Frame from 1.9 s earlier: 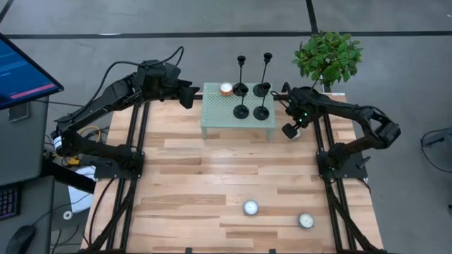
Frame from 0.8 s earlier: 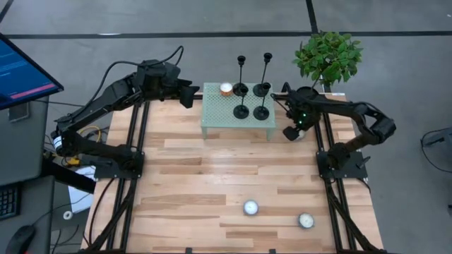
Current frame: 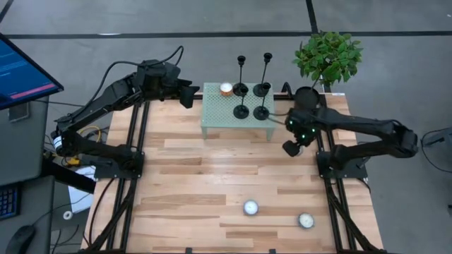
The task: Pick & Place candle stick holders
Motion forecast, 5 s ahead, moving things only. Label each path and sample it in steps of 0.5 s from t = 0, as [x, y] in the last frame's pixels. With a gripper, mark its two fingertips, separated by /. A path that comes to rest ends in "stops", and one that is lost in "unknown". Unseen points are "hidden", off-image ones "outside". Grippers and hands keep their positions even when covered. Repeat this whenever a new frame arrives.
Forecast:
white candle in grey tin: [297, 149] hidden hidden [237, 161] [222, 164] [219, 168] [218, 174] stops
robot's left gripper: [187, 80]/[193, 85] [188, 82]/[194, 87] [189, 85]/[194, 90] [186, 88]/[191, 93] [182, 89]/[187, 94] [182, 89]/[187, 94] [181, 89]/[187, 94] [181, 89]/[187, 94] [182, 89]/[187, 95] [182, 103]/[187, 110] [195, 148]/[197, 157]
robot's right gripper: [289, 153]/[297, 147] [271, 170]/[278, 162] [251, 172]/[255, 161] [230, 168]/[232, 156] [219, 173]/[220, 161] [216, 176]/[217, 163] [214, 179]/[215, 167] [216, 180]/[216, 168] [219, 182]/[220, 166] [237, 162]/[239, 143] [277, 141]/[286, 122]

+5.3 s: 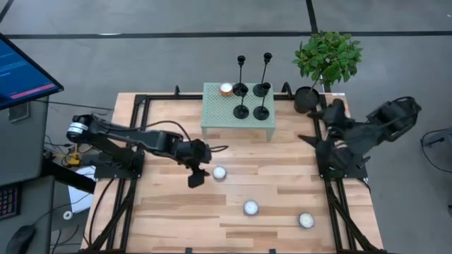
white candle in grey tin: [220, 174] [220, 174] [220, 174] [220, 174] [219, 174] [219, 174] [217, 161] [213, 129] [213, 115] [213, 105] [206, 91]
robot's left gripper: [208, 162]/[208, 173] [220, 168]/[218, 180] [225, 163]/[224, 174] [228, 164]/[225, 179] [226, 167]/[223, 182] [225, 170]/[223, 182] [226, 164]/[225, 177] [213, 119]/[219, 132] [214, 106]/[222, 116] [209, 96]/[219, 105] [202, 84]/[212, 92]
robot's right gripper: [299, 134]/[307, 115] [306, 142]/[309, 126] [311, 138]/[311, 123] stops

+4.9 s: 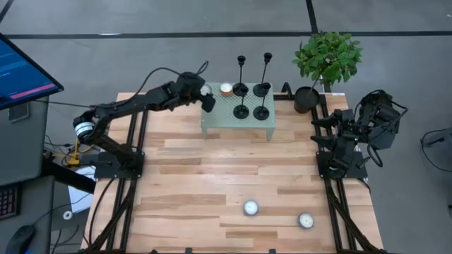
robot's left gripper: [202, 85]/[212, 93] [205, 87]/[215, 95] [206, 86]/[215, 93] [208, 86]/[217, 94] [208, 84]/[218, 92] [206, 72]/[216, 82] [218, 123]/[219, 140] [239, 172]/[238, 190] [258, 191]/[255, 208] [258, 201]/[254, 219] [258, 202]/[254, 220]
robot's right gripper: [312, 136]/[312, 122] [312, 136]/[312, 122] [312, 136]/[312, 122] [312, 136]/[312, 122] [312, 136]/[312, 122] [312, 136]/[312, 123] [312, 136]/[312, 123] [312, 141]/[311, 127] [313, 148]/[311, 134] [314, 152]/[311, 137] [314, 152]/[311, 137]

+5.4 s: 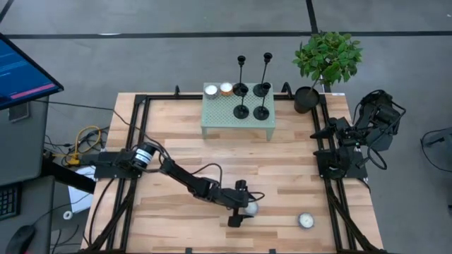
white candle in blue tin: [251, 207] [251, 207] [252, 205] [248, 183] [235, 138] [226, 112] [222, 114] [223, 112] stops
robot's left gripper: [258, 203]/[255, 221] [257, 203]/[254, 221] [257, 203]/[255, 219] [257, 185]/[258, 202] [232, 127]/[244, 140] [221, 100]/[233, 110] [217, 106]/[229, 114] [218, 102]/[230, 109] [220, 103]/[232, 109] [221, 104]/[233, 111] [222, 104]/[234, 113]

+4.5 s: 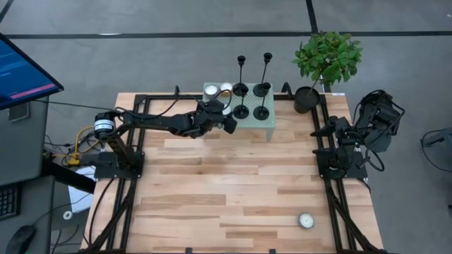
robot's left gripper: [221, 104]/[233, 111] [222, 104]/[234, 113] [218, 100]/[230, 111] [212, 123]/[220, 137] [209, 139]/[214, 156] [193, 134]/[195, 152] [189, 139]/[190, 157] [189, 143]/[189, 160] stops
robot's right gripper: [313, 151]/[311, 135] [313, 151]/[311, 135] [313, 152]/[311, 136] [318, 186]/[319, 168] [317, 230]/[317, 211] [303, 231]/[304, 212] [272, 211]/[275, 194] [313, 228]/[316, 209] [310, 230]/[312, 211] [304, 232]/[306, 214] [286, 220]/[288, 207]

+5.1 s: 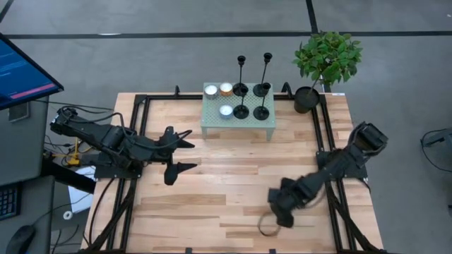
robot's left gripper: [189, 143]/[189, 161] [188, 143]/[189, 161] [195, 153]/[197, 170] [222, 167]/[223, 184] [228, 157]/[230, 171] [231, 157]/[234, 171] [236, 167]/[237, 182] [245, 176]/[244, 192] [252, 170]/[252, 186] stops
robot's right gripper: [279, 216]/[281, 202] [250, 188]/[252, 176] [251, 180]/[252, 167] [286, 168]/[286, 153] [323, 151]/[316, 134] [350, 132]/[337, 117] [342, 144]/[328, 131] [342, 149]/[328, 135] stops

